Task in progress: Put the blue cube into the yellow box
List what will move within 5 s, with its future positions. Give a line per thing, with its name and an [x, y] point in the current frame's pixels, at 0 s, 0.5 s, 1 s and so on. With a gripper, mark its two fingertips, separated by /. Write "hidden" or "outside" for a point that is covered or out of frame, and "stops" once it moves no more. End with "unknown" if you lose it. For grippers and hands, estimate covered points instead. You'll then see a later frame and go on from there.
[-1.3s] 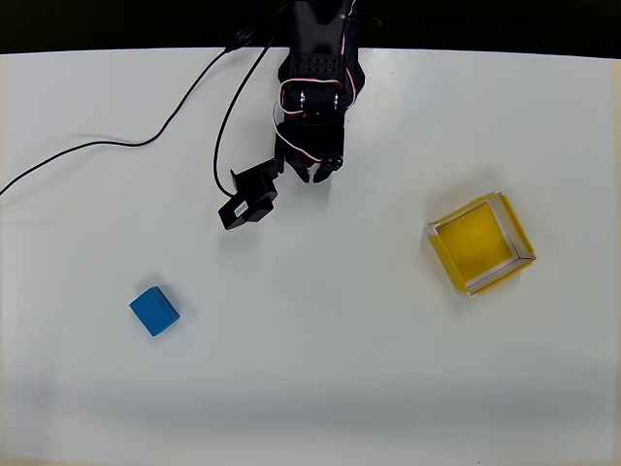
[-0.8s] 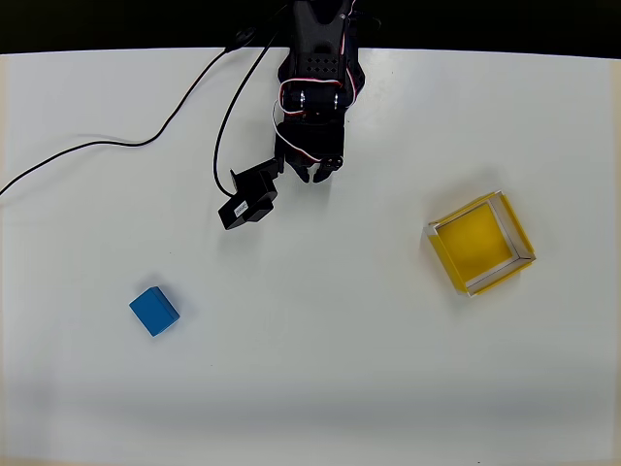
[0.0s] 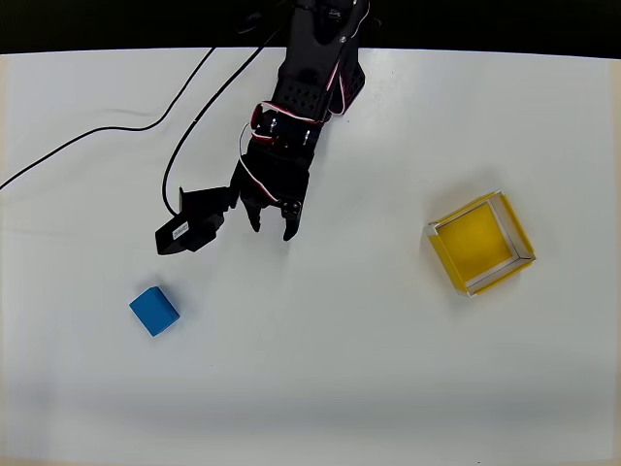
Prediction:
blue cube: [154, 311] [154, 311] [154, 311] [154, 311] [154, 311] [155, 311] [154, 315] [154, 317] [187, 313] [263, 304] [338, 295]
gripper: [259, 233]/[280, 239] [165, 269]/[209, 295] [129, 282]/[169, 326] [135, 284]/[164, 335] [135, 287]/[158, 341] [139, 297]/[166, 347] [144, 299]/[165, 334] [139, 304]/[161, 335] [152, 303]/[177, 331] [214, 316]/[248, 338] [305, 316]/[352, 322]

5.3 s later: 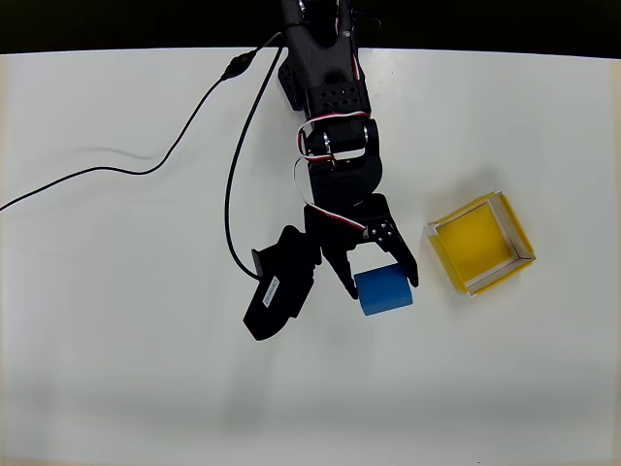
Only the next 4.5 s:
blue cube: [383, 289] [441, 258] [476, 240] [478, 240] [481, 237] stops
gripper: [357, 300]/[406, 295] [442, 265]/[481, 241] [460, 255]/[496, 231] [461, 253]/[497, 231] [477, 256]/[517, 234] [458, 287]/[483, 273] [347, 293]/[347, 293] [305, 232]/[305, 232] [306, 183]/[306, 183] [307, 180]/[307, 180]

